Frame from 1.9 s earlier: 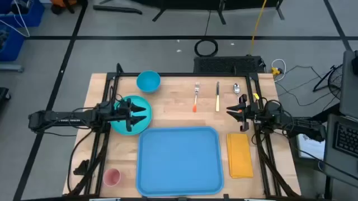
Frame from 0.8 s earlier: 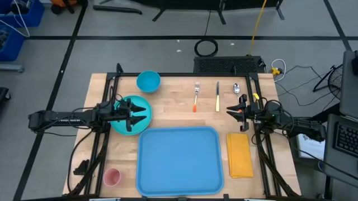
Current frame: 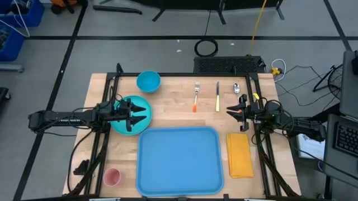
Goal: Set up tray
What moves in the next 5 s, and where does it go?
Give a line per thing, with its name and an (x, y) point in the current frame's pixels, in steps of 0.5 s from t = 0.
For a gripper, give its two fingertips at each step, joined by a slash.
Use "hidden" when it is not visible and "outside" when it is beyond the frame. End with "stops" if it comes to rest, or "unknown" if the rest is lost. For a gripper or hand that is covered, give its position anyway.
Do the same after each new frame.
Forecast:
pink cup: (112, 178) (112, 178) (112, 178) (112, 178) (112, 178) (112, 178) hidden hidden (119, 170) (138, 140) hidden
robot's left gripper: (146, 109)/(147, 117) (146, 109)/(147, 116) (143, 99)/(145, 105) (135, 126)/(138, 132) (112, 162)/(118, 169) (109, 168)/(114, 175) (109, 162)/(114, 170) (112, 166)/(116, 171) (117, 165)/(117, 165) (135, 133)/(135, 133) (142, 129)/(142, 129)

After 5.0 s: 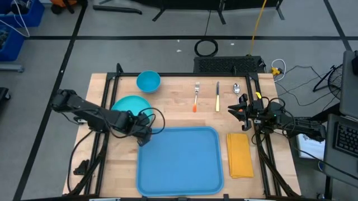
teal plate: (131, 115) (131, 115) (131, 115) (131, 115) (131, 115) (131, 114) (131, 113) (130, 112) (134, 102) (140, 107) (149, 132)
robot's left gripper: (142, 129)/(142, 129) (145, 133)/(145, 134) (141, 129)/(144, 134) (129, 120)/(133, 125) (122, 128)/(125, 133) (123, 131)/(126, 137) (124, 131)/(126, 136) (125, 131)/(126, 132) (127, 123)/(128, 123) (155, 129)/(155, 129) (170, 171)/(170, 171)

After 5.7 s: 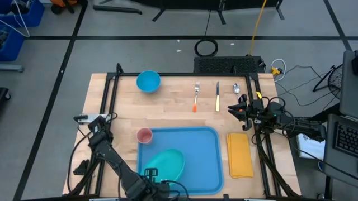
robot's left gripper: (155, 193)/(155, 193) (156, 192)/(156, 192) (157, 191)/(157, 193) (159, 189)/(159, 191) (158, 187)/(158, 190) (166, 180)/(166, 186) (152, 117)/(155, 122) (151, 87)/(153, 91) (148, 80)/(150, 83) (139, 83)/(142, 84) (136, 84)/(139, 84)
robot's right gripper: (228, 110)/(228, 108) (228, 110)/(228, 108) (228, 110)/(228, 108) (228, 110)/(228, 108) (228, 110)/(228, 108) (228, 110)/(228, 108) (228, 110)/(228, 108) (231, 110)/(230, 107) (231, 102)/(231, 99) stops

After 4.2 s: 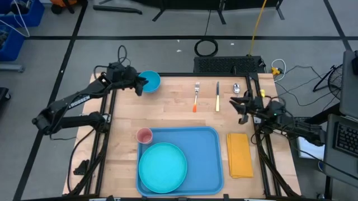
blue bowl: (148, 82) (148, 82) (148, 82) (151, 86) (155, 117) (155, 161) (158, 166) (160, 167) (162, 168) stops
robot's left gripper: (147, 79)/(149, 81) (136, 82)/(139, 83) (137, 85)/(140, 85) (141, 85)/(142, 85) (150, 104)/(150, 104) (156, 151)/(156, 151) (158, 159)/(158, 159) (157, 155)/(157, 156) (159, 153)/(160, 157) (160, 130)/(161, 135) (147, 112)/(147, 116)
robot's right gripper: (230, 101)/(231, 98) (229, 101)/(230, 98) (229, 101)/(230, 98) (229, 101)/(230, 98) (229, 101)/(230, 98) (229, 101)/(230, 98) (229, 101)/(230, 98) (229, 101)/(230, 98) (230, 100)/(230, 98) (233, 99)/(233, 97) (235, 107)/(234, 104)

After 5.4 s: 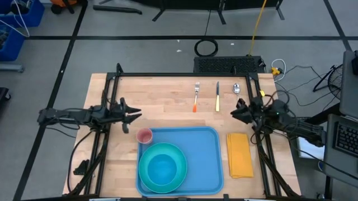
yellow napkin: (239, 155) (239, 155) (239, 155) (239, 155) (234, 150) (231, 146) (230, 146) (230, 147) (230, 144) (226, 151) (216, 167)
robot's right gripper: (235, 114)/(234, 112) (239, 124)/(240, 123) (234, 133)/(234, 133) (240, 145)/(240, 145) (230, 136)/(230, 136) (232, 134)/(233, 133) (232, 133)/(237, 130) (227, 132)/(231, 130) (225, 129)/(226, 129) (223, 144)/(223, 144) (223, 172)/(223, 172)

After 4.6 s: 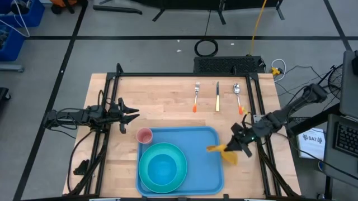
yellow napkin: (225, 153) (214, 171) (204, 181) (202, 165) (203, 164) (204, 177) (210, 183) (208, 174) (206, 167) stops
robot's right gripper: (225, 149)/(225, 149) (220, 175)/(220, 175) (202, 169)/(202, 169) (202, 149)/(202, 149) (206, 154)/(206, 154) (212, 171)/(212, 171) (218, 181)/(218, 181) (210, 161)/(210, 161) (208, 151)/(208, 151) (207, 151)/(208, 149) (209, 144)/(212, 140)

